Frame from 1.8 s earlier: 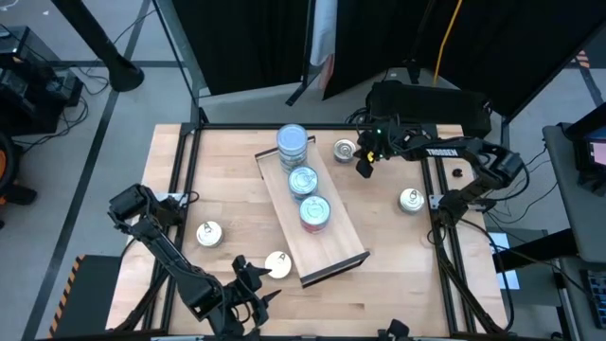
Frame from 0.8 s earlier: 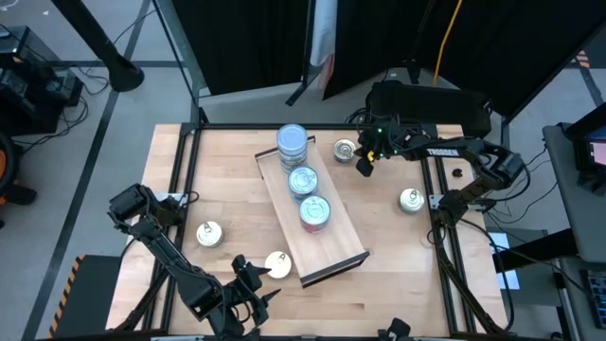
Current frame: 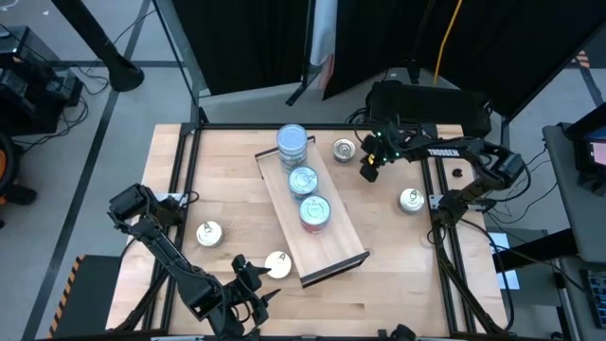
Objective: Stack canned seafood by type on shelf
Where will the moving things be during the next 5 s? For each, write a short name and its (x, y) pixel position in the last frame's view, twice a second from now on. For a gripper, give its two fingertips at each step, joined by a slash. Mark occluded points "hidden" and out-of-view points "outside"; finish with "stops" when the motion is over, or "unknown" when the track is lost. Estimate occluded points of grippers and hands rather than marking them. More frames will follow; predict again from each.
blue-labelled tuna can: (344, 151) (343, 150) (349, 152) (354, 153) (354, 153) (354, 154) (354, 155) (355, 155) (361, 168) (372, 189) (361, 214)
robot's right gripper: (361, 162)/(361, 162) (353, 153)/(353, 153) (358, 162)/(358, 162) (370, 175)/(370, 175) (361, 149)/(363, 136) (360, 157)/(356, 142) (357, 157)/(349, 140) (361, 160)/(356, 149) (370, 167)/(368, 158) (377, 190)/(377, 181) (363, 220)/(363, 210)

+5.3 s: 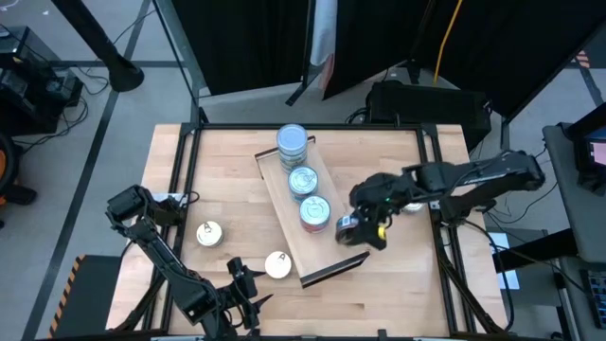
blue-labelled tuna can: (348, 229) (332, 247) (324, 245) (326, 243) (329, 245) (332, 246) (332, 252) (329, 250) (325, 248) stops
robot's right gripper: (348, 233)/(348, 223) (329, 255)/(329, 244) (326, 252)/(327, 240) (328, 251)/(329, 238) (335, 256)/(333, 235) (337, 248)/(335, 236) (337, 250)/(336, 238) (332, 256)/(331, 246) (332, 255)/(333, 239) (334, 250)/(335, 232) (348, 241)/(349, 221)

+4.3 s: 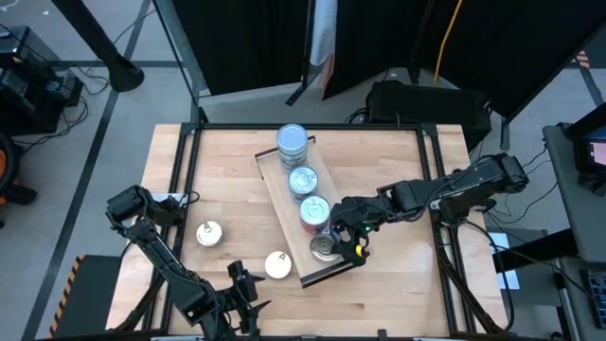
robot's left gripper: (265, 280)/(270, 301) (266, 279)/(272, 301) (266, 269)/(271, 282) (266, 270)/(266, 270) (267, 271)/(267, 271) (268, 274)/(268, 274) (267, 268)/(267, 268) (272, 268)/(272, 268) (267, 269)/(267, 269) (261, 276)/(261, 276) (256, 279)/(256, 279)
robot's right gripper: (331, 252)/(332, 235) (337, 242)/(338, 223) (372, 218)/(376, 202) (376, 209)/(378, 202) stops

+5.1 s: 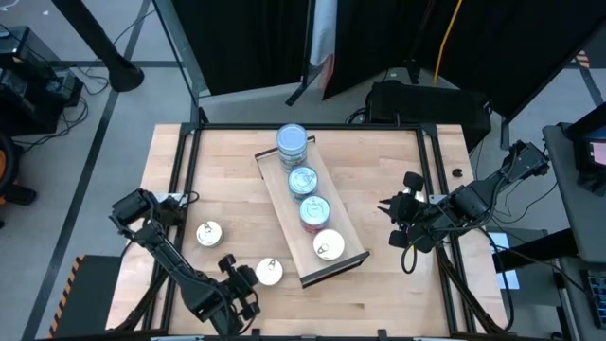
light blue pull-tab can: (269, 271) (262, 274) (255, 278) (252, 279) (251, 278) (249, 278) hidden hidden hidden (282, 301) (310, 291)
robot's left gripper: (258, 278)/(258, 279) (258, 278)/(258, 279) (256, 282)/(256, 282) (246, 290)/(246, 290) (257, 290)/(258, 293) (252, 266)/(244, 291) (262, 270)/(248, 292) (260, 265)/(246, 284) (259, 274)/(253, 285) (283, 291)/(279, 307) (318, 277)/(316, 293)
robot's right gripper: (379, 206)/(380, 202) (379, 207)/(380, 204) (379, 208)/(380, 204) (379, 208)/(380, 204) (378, 211)/(379, 207) (377, 222)/(377, 218) (377, 224)/(378, 220) (377, 224)/(377, 220) (372, 230)/(372, 226) (360, 268)/(358, 264) (354, 274)/(352, 277)

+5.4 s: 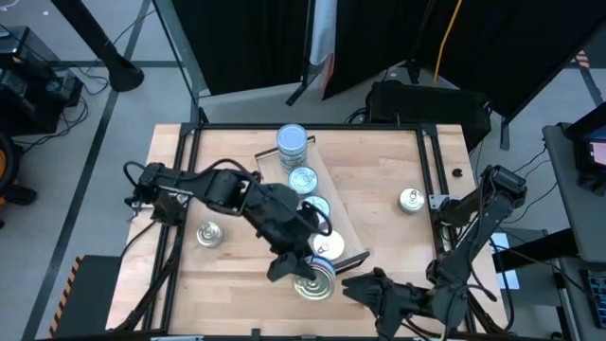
light blue pull-tab can: (314, 278) (316, 271) (317, 264) (314, 260) (314, 265) (315, 265) (321, 256) (330, 247) (328, 242) stops
robot's left gripper: (317, 266)/(315, 278) (318, 255)/(317, 266) (320, 252)/(320, 263) (315, 251)/(315, 261) (315, 255)/(315, 265) (323, 243)/(325, 257) (324, 217)/(325, 238) (291, 209)/(296, 243) (270, 228)/(279, 263) (262, 243)/(272, 275) (260, 250)/(274, 278)
robot's right gripper: (342, 281)/(343, 289) (336, 276)/(337, 290) (330, 268)/(329, 279) (326, 260)/(323, 273) (326, 255)/(323, 267) (325, 256)/(323, 262) (328, 253)/(325, 255) (341, 246)/(337, 243) (337, 246)/(331, 239) (340, 247)/(333, 237) (341, 248)/(333, 232)

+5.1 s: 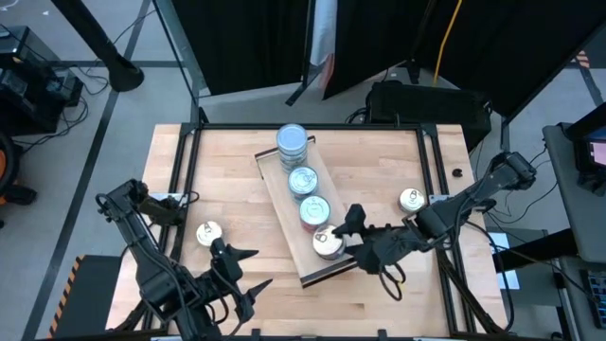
silver pull-tab can: (210, 234) (210, 234) (210, 234) (210, 234) (210, 234) (210, 234) (210, 234) (210, 234) (210, 234) (215, 240) (225, 248)
robot's left gripper: (260, 251)/(273, 279) (259, 252)/(273, 280) (251, 260)/(264, 278) (222, 247)/(222, 247) (217, 239)/(217, 240) (225, 240)/(225, 240) (217, 237)/(217, 237) (213, 235)/(213, 235) (213, 237)/(213, 237) (224, 242)/(224, 242) (236, 248)/(236, 248)
robot's right gripper: (341, 249)/(333, 232) (348, 244)/(339, 229) (362, 242)/(359, 223) (386, 234)/(386, 210) stops

